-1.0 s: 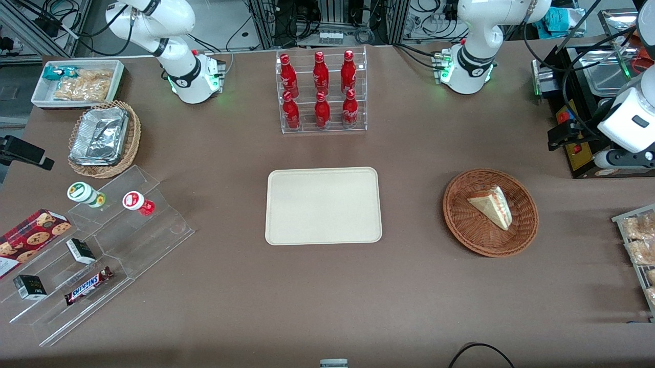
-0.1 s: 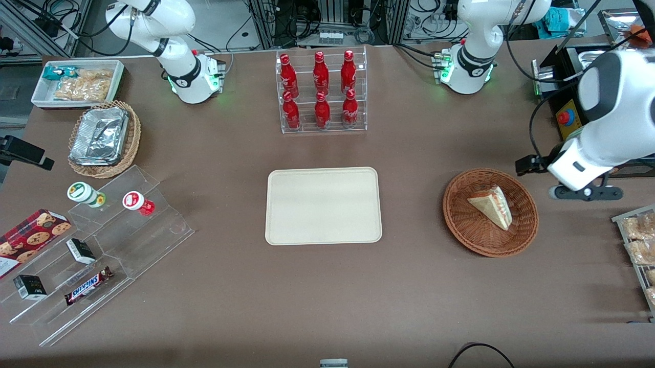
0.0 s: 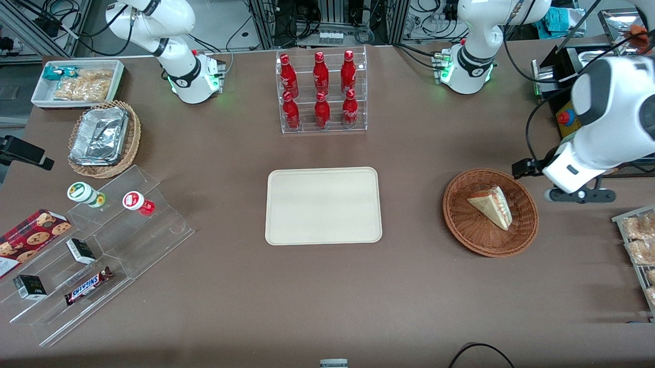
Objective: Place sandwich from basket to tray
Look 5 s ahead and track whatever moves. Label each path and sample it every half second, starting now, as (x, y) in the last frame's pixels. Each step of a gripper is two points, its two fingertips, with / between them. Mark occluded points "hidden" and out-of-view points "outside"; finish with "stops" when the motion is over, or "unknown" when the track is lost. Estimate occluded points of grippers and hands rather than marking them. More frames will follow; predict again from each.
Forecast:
triangular sandwich: (493, 206) (493, 206) (493, 206) (493, 206) (493, 206) (490, 205) (468, 194) (424, 207) (388, 210) (354, 208) (328, 207)
gripper: (517, 176)/(553, 176) (499, 187)/(530, 184) (499, 197)/(520, 180) (493, 208)/(504, 185) (485, 212)/(494, 190) (482, 203)/(486, 196) (466, 184)/(471, 182) (427, 195)/(432, 194) (371, 196)/(376, 196) (332, 195)/(337, 194) (326, 197)/(330, 196)

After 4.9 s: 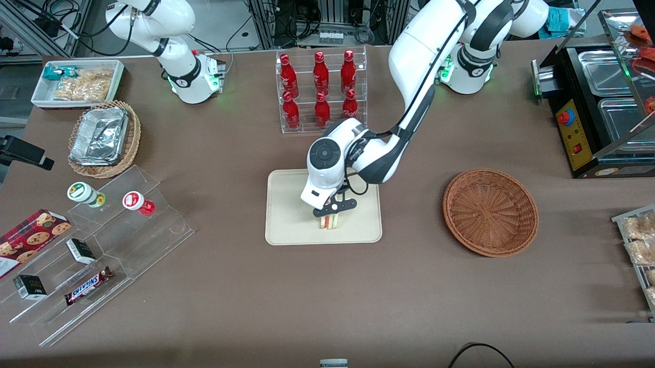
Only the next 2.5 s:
gripper: (327, 198)/(332, 197) (316, 198)/(326, 195) (315, 195)/(342, 187) (369, 196)/(398, 186) (414, 188)/(445, 181) (463, 162)/(497, 160)

